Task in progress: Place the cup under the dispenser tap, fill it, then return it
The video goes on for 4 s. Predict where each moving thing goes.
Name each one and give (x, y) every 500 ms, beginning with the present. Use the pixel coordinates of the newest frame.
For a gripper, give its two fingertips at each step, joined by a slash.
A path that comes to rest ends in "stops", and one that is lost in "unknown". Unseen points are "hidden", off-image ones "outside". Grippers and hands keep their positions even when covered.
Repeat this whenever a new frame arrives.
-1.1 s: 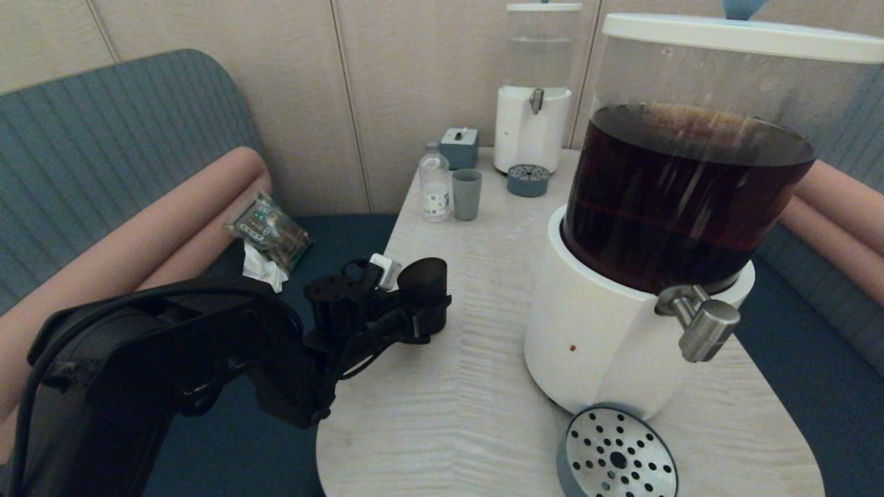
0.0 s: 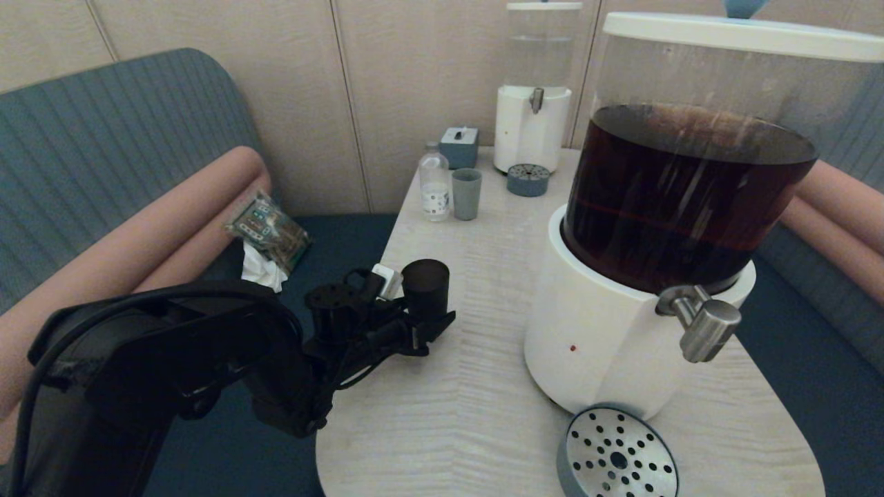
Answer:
robot's left gripper: (417, 293)/(452, 310) (391, 310)/(434, 333) (311, 305)/(363, 345) (156, 260)/(158, 262) outside outside outside outside outside

